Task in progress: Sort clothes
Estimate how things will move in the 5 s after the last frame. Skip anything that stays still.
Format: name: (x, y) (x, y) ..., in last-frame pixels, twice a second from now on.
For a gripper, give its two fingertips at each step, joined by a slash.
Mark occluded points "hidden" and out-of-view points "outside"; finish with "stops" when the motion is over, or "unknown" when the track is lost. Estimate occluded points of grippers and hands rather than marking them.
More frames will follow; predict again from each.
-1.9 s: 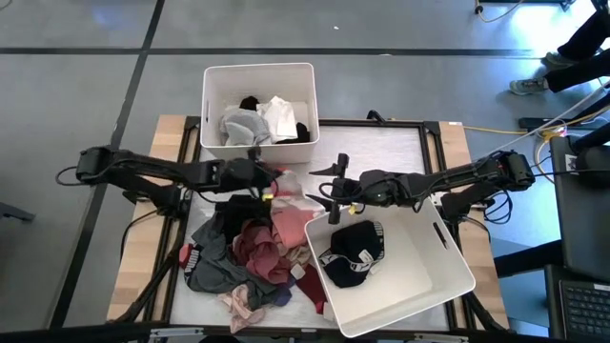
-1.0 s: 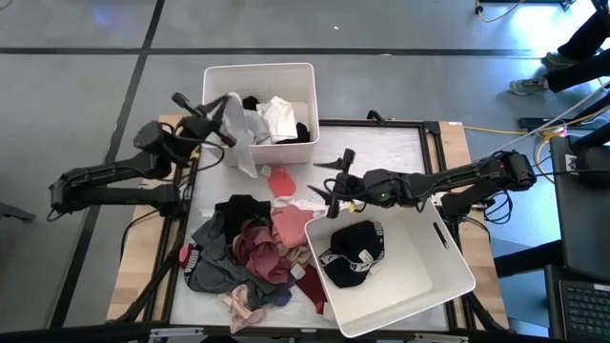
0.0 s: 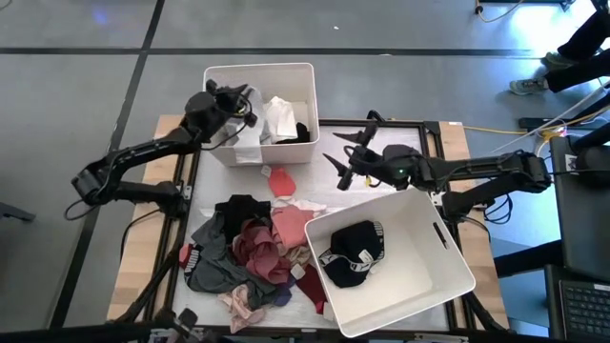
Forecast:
robot's left gripper: (248, 87)/(251, 90) (242, 104)/(250, 114) (245, 157)/(249, 166) (240, 143)/(246, 152) (241, 168)/(244, 177) (241, 151)/(248, 158) (230, 124)/(239, 131) (251, 173)/(253, 185) (254, 199)/(254, 211) (252, 174)/(258, 183) (262, 178)/(267, 188)
robot's right gripper: (323, 154)/(332, 135) (323, 166)/(331, 147) (324, 193)/(329, 172) (326, 195)/(332, 175) (328, 194)/(333, 174) (325, 195)/(331, 176) (325, 195)/(331, 176) (325, 199)/(329, 179) stops

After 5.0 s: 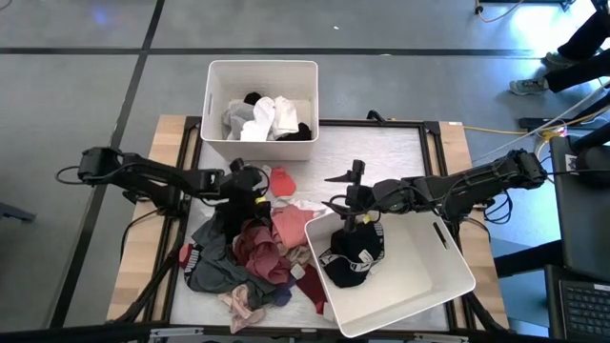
small coral red garment: (281, 182) (281, 182) (281, 182) (281, 182) (282, 183) (281, 178) (274, 181) (272, 183) (272, 185) (288, 197) (314, 214)
robot's left gripper: (262, 178)/(266, 188) (266, 166)/(271, 175) (273, 170)/(278, 179) (272, 168)/(278, 176) (274, 176)/(277, 182) (277, 178)/(278, 178) (266, 173)/(266, 173) (266, 176)/(266, 177) (266, 181)/(266, 182) (266, 181)/(266, 187) (255, 176)/(256, 189)
robot's right gripper: (322, 201)/(325, 181) (322, 201)/(325, 180) (321, 201)/(325, 180) (321, 201)/(324, 180) (322, 201)/(325, 180) (321, 195)/(326, 175) (304, 188)/(309, 167) (275, 188)/(280, 169) (270, 189)/(273, 175) (270, 184)/(271, 184) (297, 188)/(297, 188)

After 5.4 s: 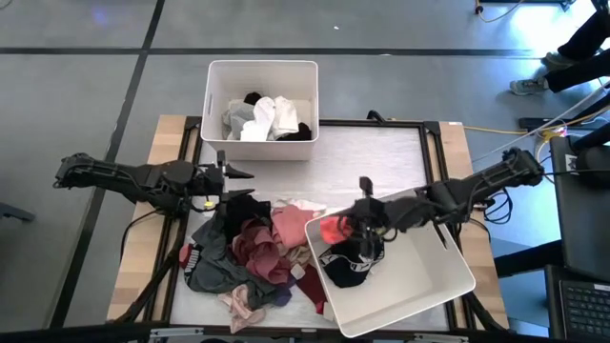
small coral red garment: (335, 229) (352, 236) (330, 245) stops
robot's left gripper: (254, 177)/(254, 189) (255, 179)/(255, 190) (254, 180)/(255, 191) (254, 180)/(255, 191) (252, 192)/(252, 203) (248, 198)/(248, 209) (255, 212)/(253, 223) (261, 215)/(259, 226) (282, 212)/(281, 223) (287, 214)/(285, 224) (293, 218)/(292, 222)
robot's right gripper: (332, 220)/(332, 219) (349, 228)/(350, 225) (367, 231)/(373, 212) (329, 201)/(333, 181) (289, 196)/(291, 178) (284, 210)/(284, 192) (300, 231)/(298, 211) stops

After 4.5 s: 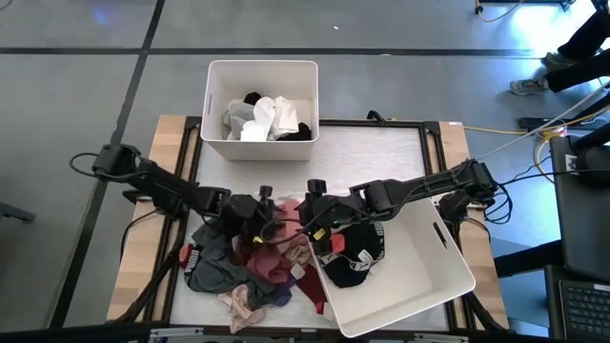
pink underwear: (290, 223) (290, 222) (286, 220) (283, 217) (280, 215) (282, 203) (298, 199) (345, 240) (368, 254) (374, 246) (375, 244)
robot's left gripper: (287, 214)/(285, 224) (293, 218)/(292, 222) (281, 207)/(281, 207) (271, 202)/(271, 203) (271, 206)/(271, 207) (257, 195)/(257, 206) (247, 194)/(247, 205) stops
robot's right gripper: (297, 230)/(296, 210) (296, 230)/(295, 210) (288, 227)/(288, 207) (273, 221)/(274, 203) (273, 212)/(273, 210) (274, 191)/(274, 190) (301, 186)/(301, 185) (349, 227)/(349, 226) (372, 242)/(372, 241) (370, 232)/(375, 223) (370, 237)/(379, 224)

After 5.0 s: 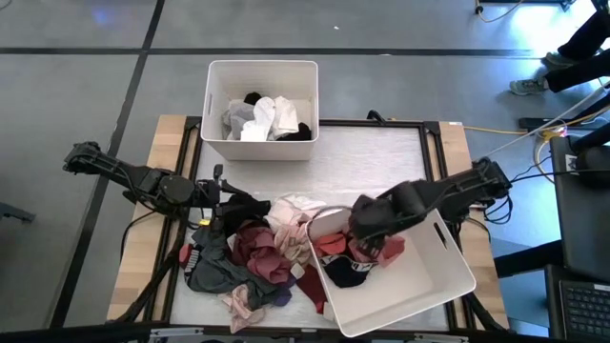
small coral red garment: (330, 245) (330, 245) (330, 249) (331, 255) (332, 260) stops
pink underwear: (375, 244) (375, 244) (376, 249) (377, 257) (378, 263) stops
large white bin: (388, 262) (388, 262) (389, 267) (390, 274) (392, 281) stops
black underwear with lettered waistband: (353, 253) (353, 253) (353, 258) (353, 267) (354, 274) stops
robot's right gripper: (370, 237)/(379, 224) (370, 166)/(383, 158) (377, 174)/(389, 167) (382, 198)/(394, 191) (384, 217)/(397, 210) (325, 176)/(331, 164) (292, 202)/(297, 189) (284, 204)/(289, 192) (301, 200)/(305, 188) (313, 208)/(317, 196) (316, 203)/(316, 203)

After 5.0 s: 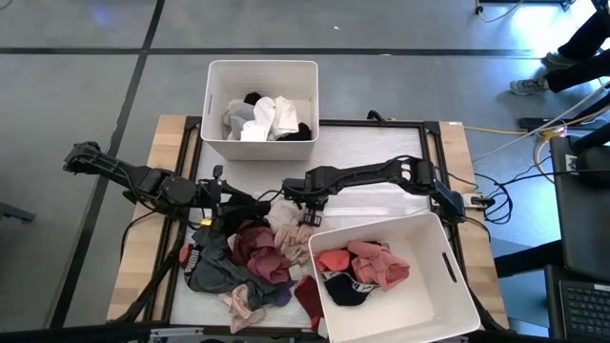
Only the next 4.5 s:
crumpled white sock: (296, 208) (295, 204) (291, 189) (287, 154) (284, 119) (280, 84) (279, 101) (278, 119) stops
robot's right gripper: (316, 203)/(316, 203) (309, 195)/(309, 194) (302, 178)/(302, 178) (305, 150)/(305, 149) (307, 124)/(307, 124) (287, 76)/(287, 75) (282, 93)/(284, 90) (280, 148)/(286, 133) (282, 198)/(285, 184) (281, 211)/(283, 199)

